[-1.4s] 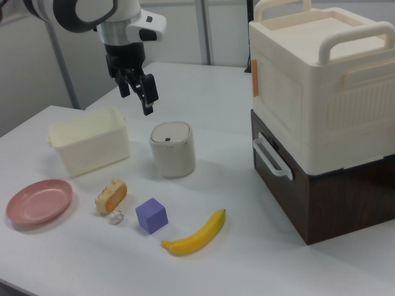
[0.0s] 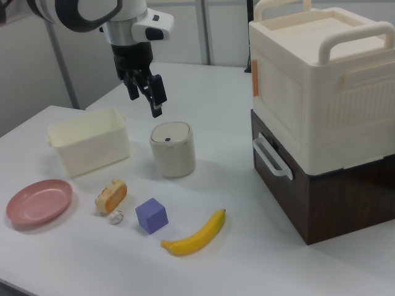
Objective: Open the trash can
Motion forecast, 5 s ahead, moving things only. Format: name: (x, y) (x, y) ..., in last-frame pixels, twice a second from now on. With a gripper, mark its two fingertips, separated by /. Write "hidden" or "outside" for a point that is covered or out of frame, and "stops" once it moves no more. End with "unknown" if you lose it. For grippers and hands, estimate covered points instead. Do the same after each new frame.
gripper: (158, 115)/(138, 99) (158, 116)/(137, 101) (160, 117)/(139, 103) (158, 117)/(137, 104) (158, 117)/(137, 104) (157, 117)/(139, 108) (144, 125)/(144, 125) (167, 132)/(167, 132) (170, 139)/(170, 139) (172, 137)/(172, 137) (174, 137)/(174, 137)

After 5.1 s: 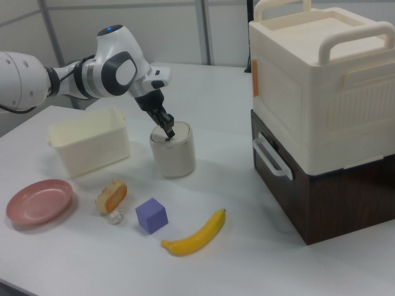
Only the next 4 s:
small beige trash can: (173, 150) (172, 149) (172, 148) (172, 145) stops
gripper: (174, 137)/(174, 137) (173, 139)/(173, 138) (172, 139)/(172, 139) (172, 133)/(172, 133) (156, 101)/(156, 101) (149, 87)/(148, 87) (145, 97)/(145, 97) (148, 107)/(139, 101) (153, 107)/(130, 95)

